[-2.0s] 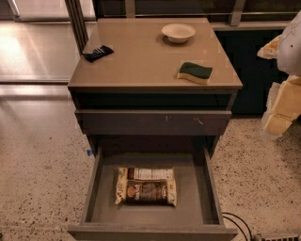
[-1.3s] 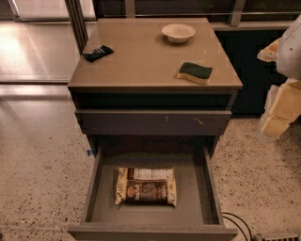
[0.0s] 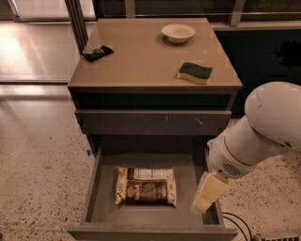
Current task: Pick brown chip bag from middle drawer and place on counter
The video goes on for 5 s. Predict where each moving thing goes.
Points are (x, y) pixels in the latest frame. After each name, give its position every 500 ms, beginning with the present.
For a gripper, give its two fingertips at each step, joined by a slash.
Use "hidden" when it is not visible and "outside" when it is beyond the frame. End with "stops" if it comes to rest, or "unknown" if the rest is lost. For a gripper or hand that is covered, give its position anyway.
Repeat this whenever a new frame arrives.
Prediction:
robot gripper with yellow fingers: (197, 211)/(207, 144) (194, 212)/(206, 145) (188, 214)/(203, 151) (178, 213)/(193, 157) (167, 210)/(181, 160) (161, 213)/(174, 163) (152, 217)/(166, 169) (148, 217)/(162, 170) (145, 214)/(160, 170) (141, 211)/(157, 169) (134, 211)/(151, 171)

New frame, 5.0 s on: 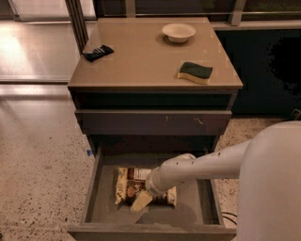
brown chip bag: (146, 186) (146, 186) (146, 186) (146, 183) (146, 183) (146, 182) (146, 182) (137, 173) (127, 163) (120, 157) (119, 155)
robot gripper with yellow fingers: (134, 211)/(151, 171) (130, 210)/(148, 172) (130, 210)/(148, 172) (130, 207)/(146, 173) (133, 201)/(143, 178) (136, 195)/(141, 182) (137, 191)/(140, 184) (132, 178)/(134, 172) (126, 165)/(128, 159) (122, 156)/(124, 150) (121, 155)/(123, 149)

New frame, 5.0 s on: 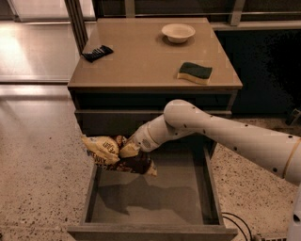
brown chip bag: (119, 155) (120, 138) (123, 113) (123, 90) (118, 73) (117, 62) (115, 58) (116, 51) (119, 50) (123, 49) (123, 46)
robot gripper with yellow fingers: (121, 155)/(123, 149) (122, 138)/(124, 132) (125, 112)/(126, 106) (126, 88)/(126, 81) (120, 71)/(121, 64) (119, 59)/(120, 53) (117, 54)/(117, 48) (117, 46)/(117, 41) (119, 45)/(119, 39) (121, 43)/(121, 37) (120, 38)/(120, 32)

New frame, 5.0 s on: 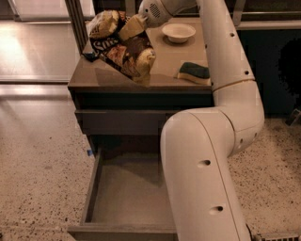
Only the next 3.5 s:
brown chip bag: (123, 46) (117, 28) (113, 21) (126, 43) (129, 51) (129, 51) (129, 52) (122, 62)
robot gripper with yellow fingers: (120, 38)/(120, 32) (116, 23)/(116, 17) (111, 13)/(111, 7) (125, 37)/(124, 32) (127, 47)/(126, 42) (128, 48)/(127, 42) (128, 48)/(127, 42) (125, 52)/(129, 39)

